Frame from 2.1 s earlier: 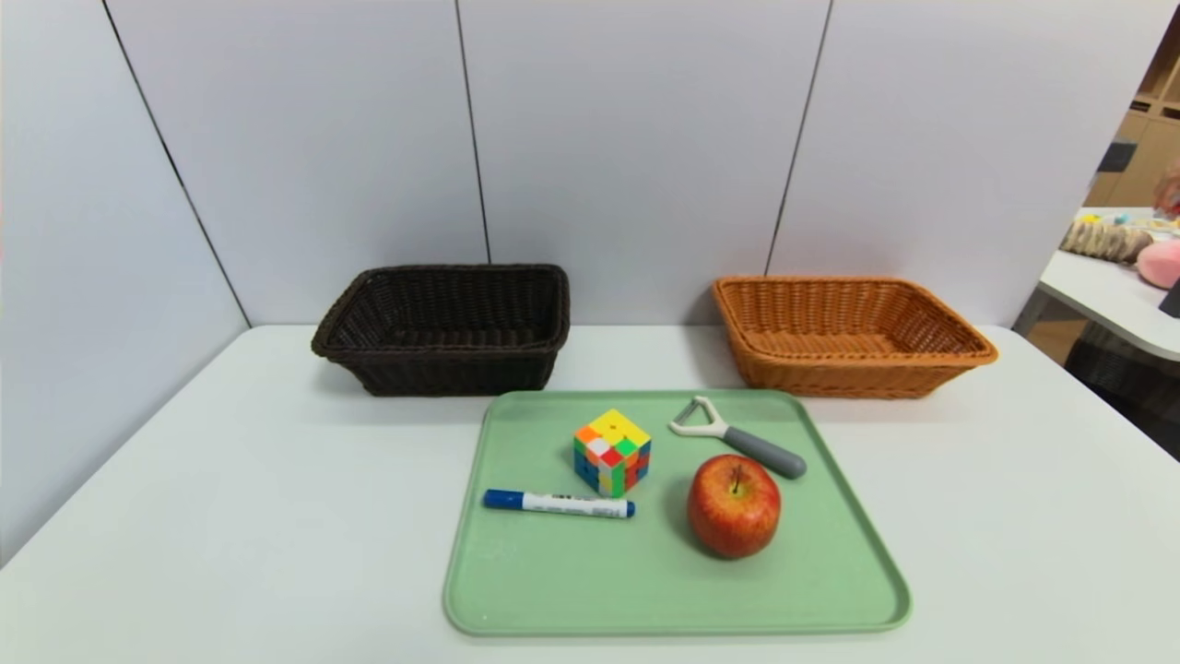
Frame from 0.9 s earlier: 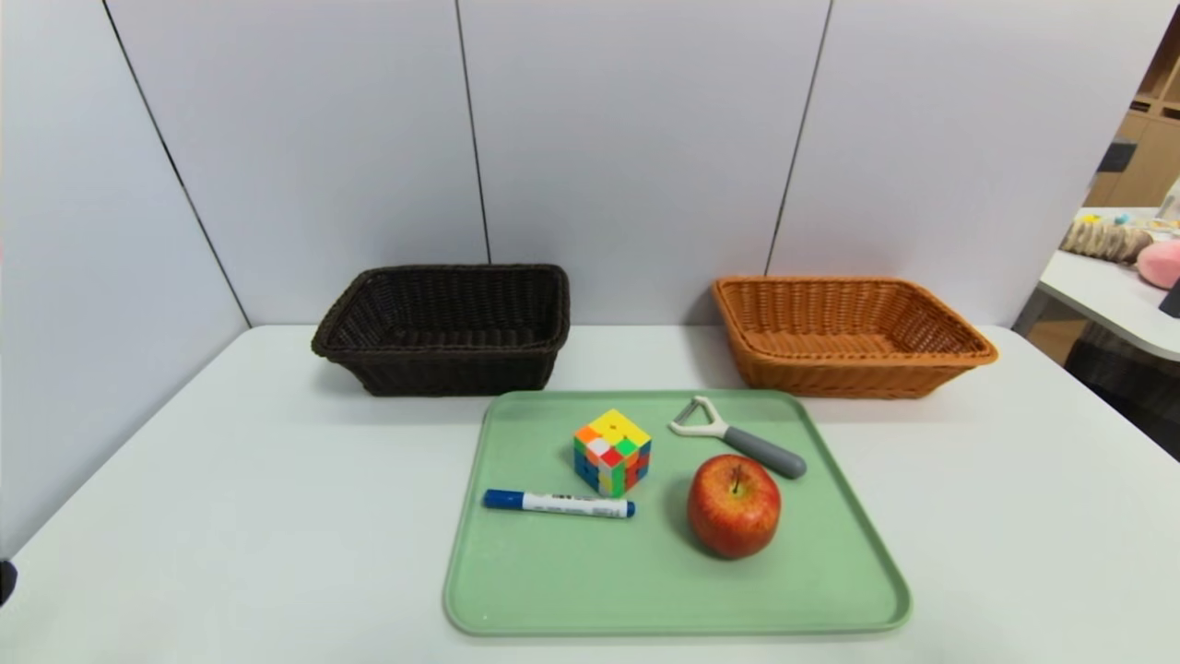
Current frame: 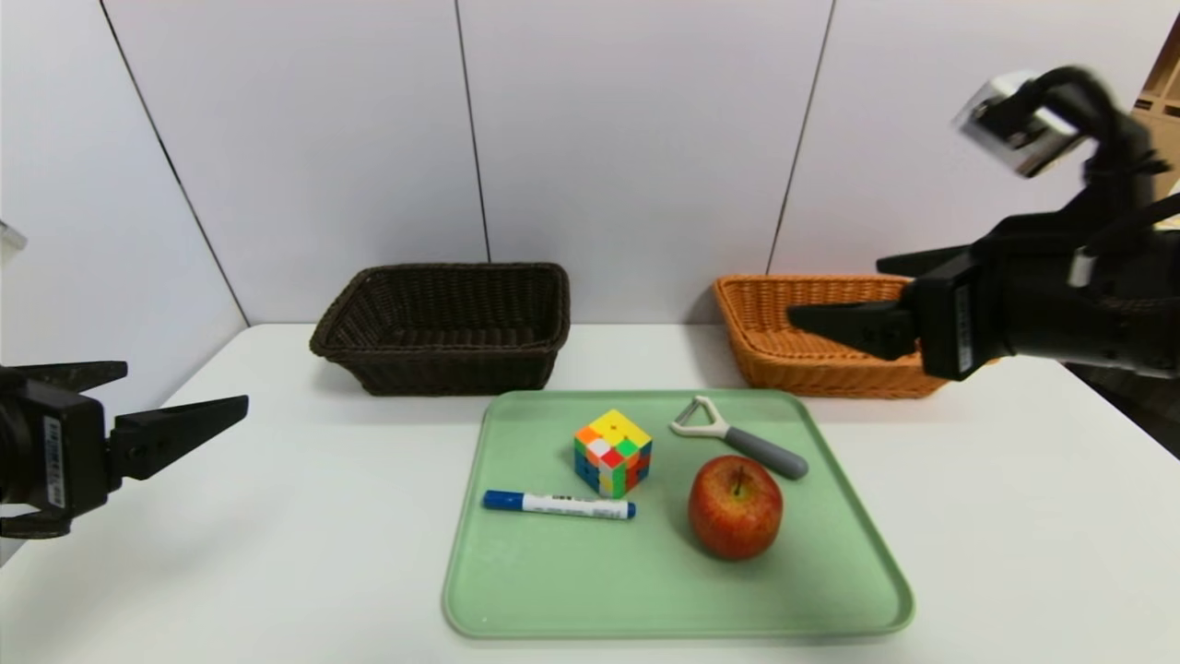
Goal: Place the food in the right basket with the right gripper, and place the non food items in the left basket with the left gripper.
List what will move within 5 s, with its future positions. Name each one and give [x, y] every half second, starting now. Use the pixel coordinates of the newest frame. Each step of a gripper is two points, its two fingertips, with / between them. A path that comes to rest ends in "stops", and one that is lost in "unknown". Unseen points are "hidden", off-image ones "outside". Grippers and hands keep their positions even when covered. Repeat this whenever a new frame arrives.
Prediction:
red apple: [734, 505] [734, 505] [734, 505] [734, 505] [734, 505] [734, 505] [734, 505] [734, 505] [734, 508] [731, 481] [771, 362]
robot's left gripper: [137, 373]/[251, 401] [199, 372]/[307, 400] [201, 379]/[309, 406] [205, 380]/[312, 409] [201, 376]/[309, 405] [200, 381]/[308, 410] [200, 381]/[308, 410] [201, 384]/[309, 414] stops
robot's right gripper: [786, 332]/[870, 284] [721, 439]/[800, 381] [707, 462]/[801, 418] [689, 491]/[783, 453] [686, 510]/[780, 473] [683, 518]/[776, 484] [687, 523]/[778, 488] [683, 527]/[772, 492] [690, 516]/[756, 492] [685, 492]/[753, 471] [693, 347]/[766, 341]

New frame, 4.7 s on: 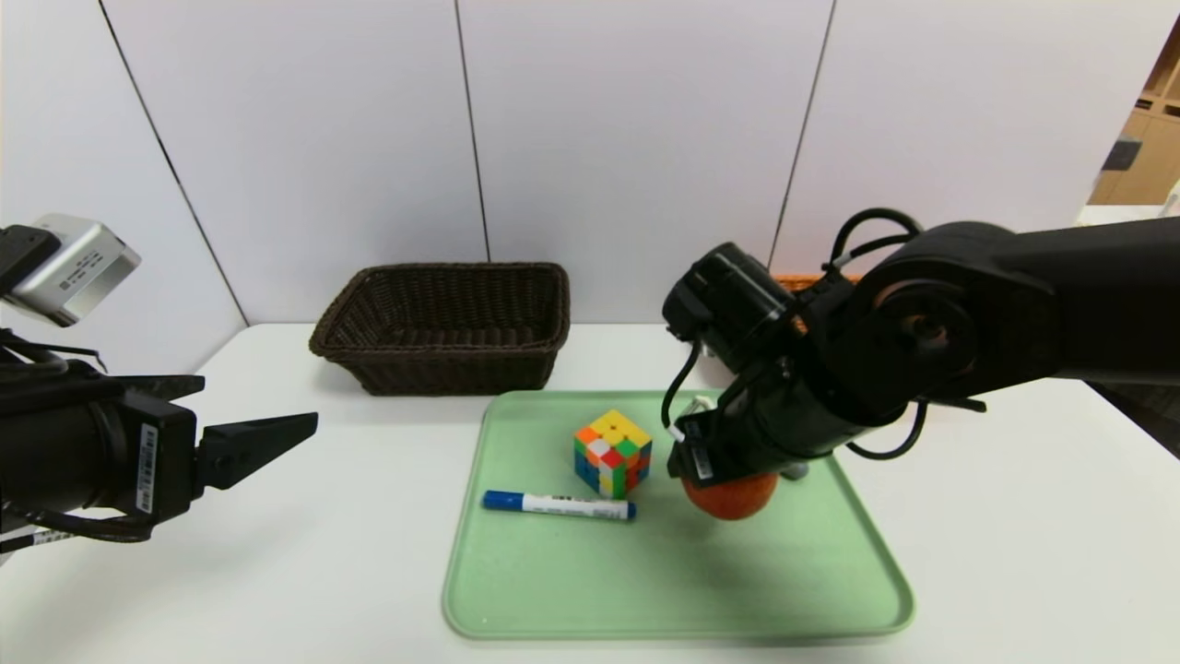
red apple: [730, 469] [792, 309] [872, 272] [868, 283] [855, 300] [842, 319] [830, 337] stops
robot's left gripper: [204, 387]/[311, 418] [210, 388]/[316, 419] [248, 374]/[350, 409] [275, 375]/[374, 411] [279, 378]/[378, 414] [284, 378]/[382, 414] [284, 378]/[382, 414] [296, 382]/[393, 422] stops
robot's right gripper: [682, 461]/[751, 442] [739, 285]/[812, 288] [845, 261]/[907, 280] [838, 271]/[892, 292] [832, 292]/[882, 313] [826, 282]/[883, 307] [827, 236]/[896, 265] [838, 178]/[931, 195] [817, 293]/[906, 293] [805, 383]/[885, 361] [784, 445]/[860, 416]

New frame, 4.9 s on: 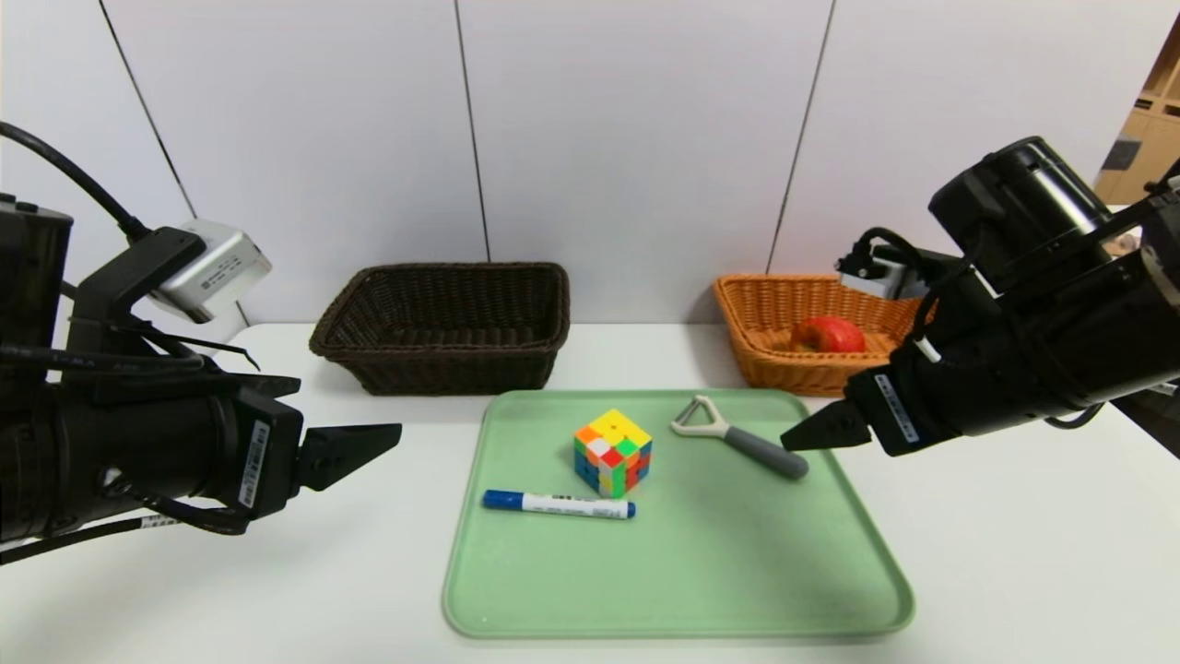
peeler with grey handle: [737, 437] [737, 437] [737, 437] [737, 438] [737, 440] [736, 443] [736, 444] [736, 444] [735, 448] [735, 456] [734, 464]
robot's right gripper: [792, 448]/[869, 420] [760, 457]/[834, 427] [741, 480]/[812, 450] [723, 471]/[791, 444] [706, 482]/[778, 461] [701, 461]/[773, 438] [694, 460]/[764, 435] [695, 462]/[765, 436] [699, 464]/[769, 437] [720, 462]/[749, 450] [735, 462]/[743, 458]

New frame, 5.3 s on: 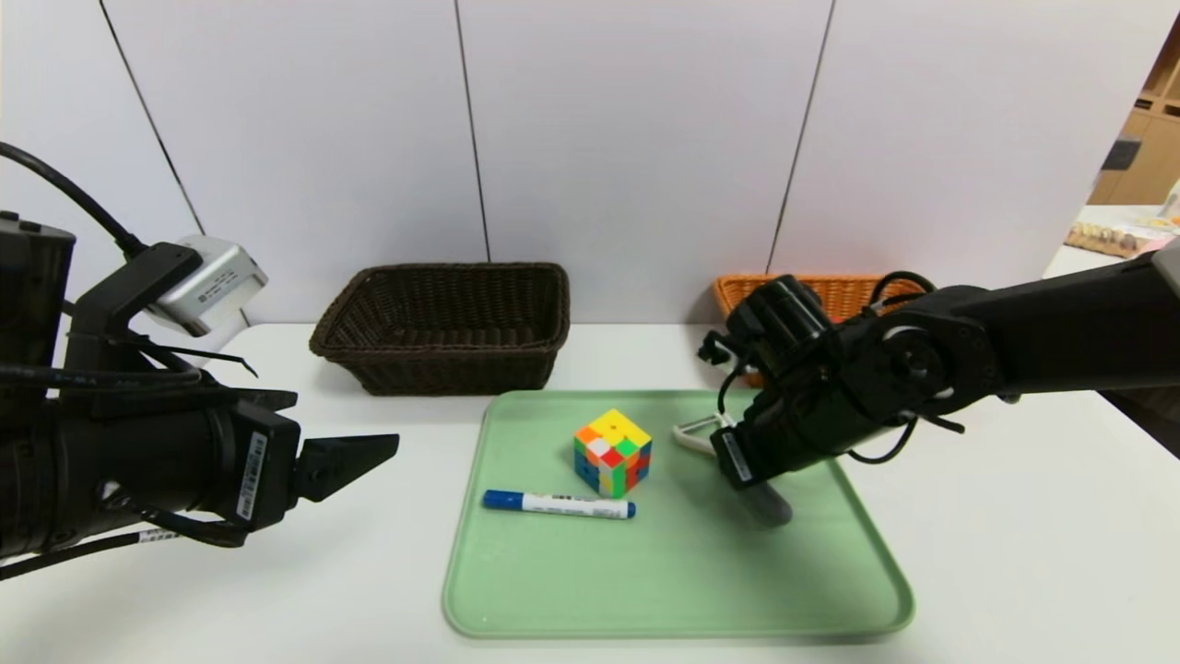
peeler with grey handle: [734, 469] [669, 380] [604, 292] [543, 212] [524, 234] [513, 274] [502, 314] [497, 332] [495, 335] hidden hidden
robot's left gripper: [294, 402]/[392, 439] [288, 410]/[386, 448] [275, 411]/[376, 448] [269, 431]/[370, 467] [258, 435]/[360, 471] [259, 433]/[362, 469] [262, 435]/[364, 470] [265, 409]/[368, 442] [285, 387]/[387, 422] [396, 419]/[486, 487] [525, 385]/[606, 455]
robot's right gripper: [733, 469]/[742, 465] [699, 379]/[709, 375] [607, 240]/[618, 239] [537, 208]/[547, 209] [517, 238]/[527, 238] [519, 273]/[528, 273] [499, 280]/[545, 277] [497, 229]/[565, 228] [526, 157]/[620, 156] [656, 210]/[753, 200] [768, 236]/[867, 227]

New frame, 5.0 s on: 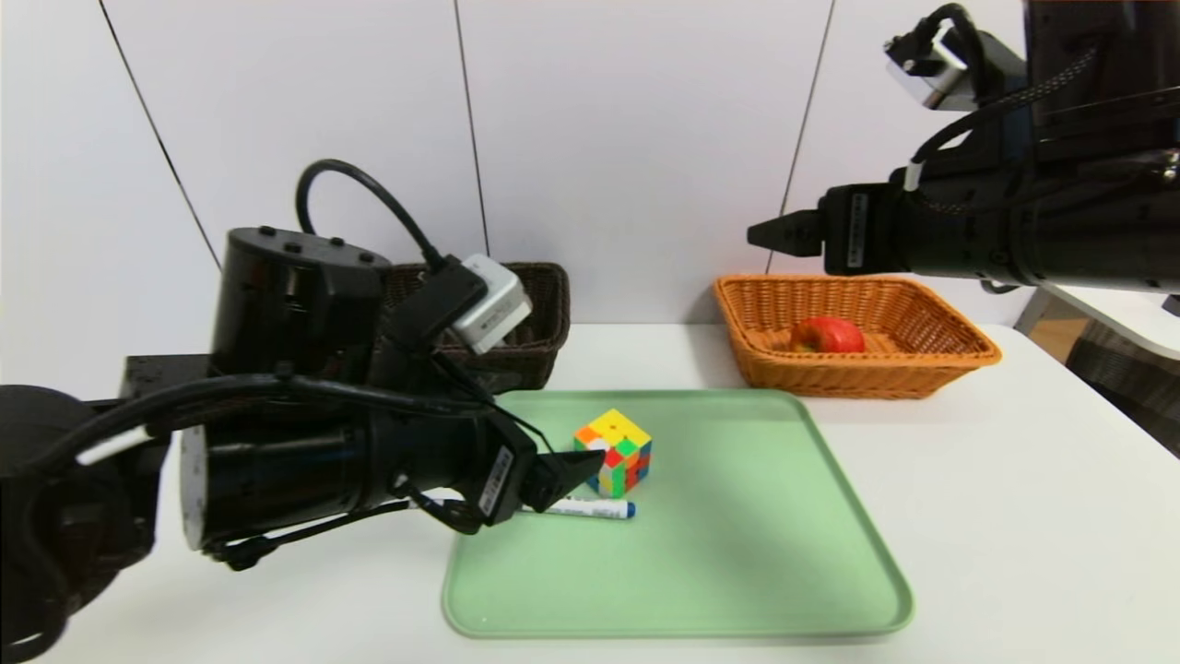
Rubik's cube: [612, 454] [612, 454] [612, 454] [612, 454] [612, 454] [612, 454] [612, 454] [613, 454] [615, 437] [597, 331] [542, 289]
robot's left gripper: [525, 385]/[606, 455] [578, 415]/[654, 483] [572, 417]/[645, 478] [565, 406]/[635, 459] [578, 411]/[648, 464] [586, 428]/[655, 480] [590, 437]/[658, 487] [609, 436]/[649, 464] [609, 419]/[651, 444] [599, 318]/[648, 334] [467, 217]/[513, 219]
robot's right gripper: [768, 236]/[867, 227] [839, 244]/[943, 239] [858, 264]/[963, 258] [895, 265]/[1004, 262] [912, 286]/[1020, 286] [915, 290]/[1022, 291] [916, 290]/[1023, 291] [920, 295]/[1028, 296] [923, 297]/[1032, 299] [923, 309]/[1031, 310] [918, 305]/[1026, 307]

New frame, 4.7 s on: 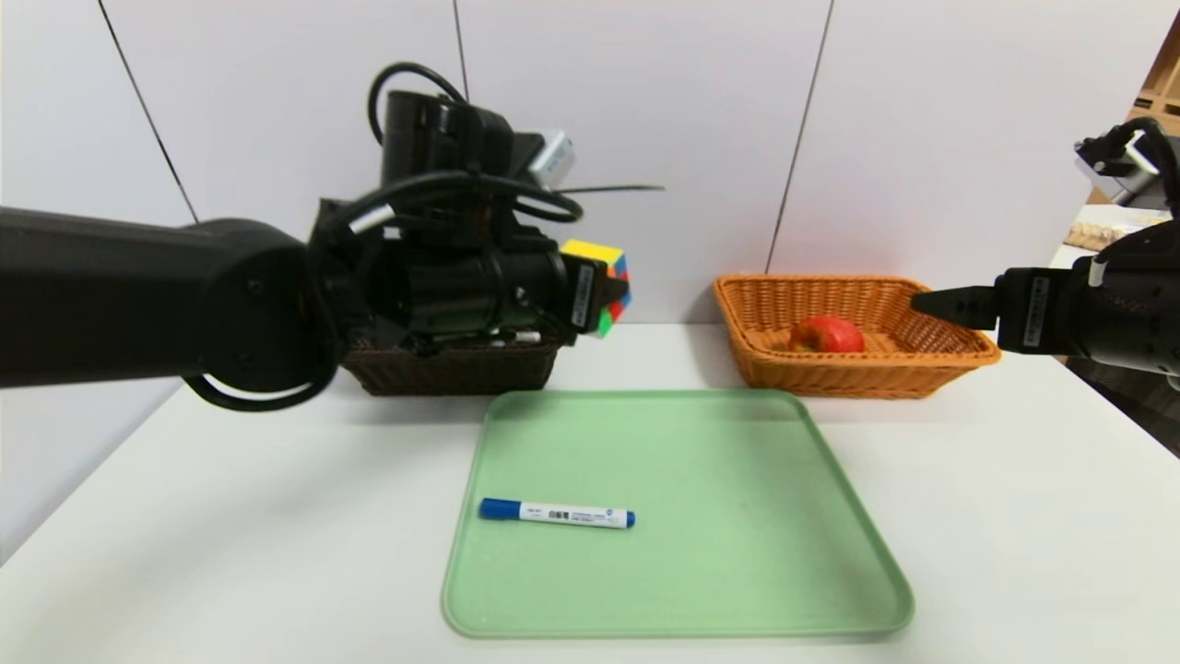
Rubik's cube: [588, 286] [519, 290] [450, 295] [446, 310] [442, 325] [439, 339] [439, 339] hidden [439, 339] stops
robot's left gripper: [566, 268]/[616, 279] [442, 223]/[484, 225] [435, 274]/[473, 277] [428, 298]/[466, 301] [419, 305]/[470, 307] [411, 264]/[474, 278] [472, 309]/[522, 350] [527, 385]/[568, 458] [549, 461]/[582, 559] [548, 472]/[581, 561] [537, 476]/[571, 554]
robot's right gripper: [920, 304]/[1028, 306] [920, 308]/[1027, 309] [921, 311]/[1028, 312] [915, 308]/[1020, 310] [907, 311]/[1011, 312] [905, 309]/[1008, 310] [901, 319]/[1004, 320] [898, 322]/[1000, 325] [899, 346]/[1001, 351] [899, 349]/[1001, 355] [892, 346]/[992, 352]

